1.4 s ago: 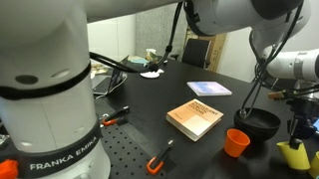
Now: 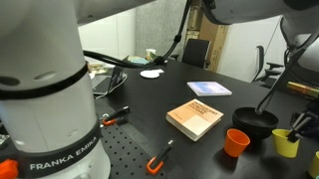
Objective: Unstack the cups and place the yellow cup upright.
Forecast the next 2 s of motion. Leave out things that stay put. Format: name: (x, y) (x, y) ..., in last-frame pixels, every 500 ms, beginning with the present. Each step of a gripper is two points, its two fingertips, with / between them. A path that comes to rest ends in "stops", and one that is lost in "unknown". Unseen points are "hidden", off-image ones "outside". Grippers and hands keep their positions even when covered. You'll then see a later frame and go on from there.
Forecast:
yellow cup: (286, 143) (283, 149) (281, 152) stops
gripper: (292, 142)/(290, 141) (290, 151)/(289, 150) (289, 155)/(286, 152) (297, 158)/(285, 144) (312, 144)/(293, 126)

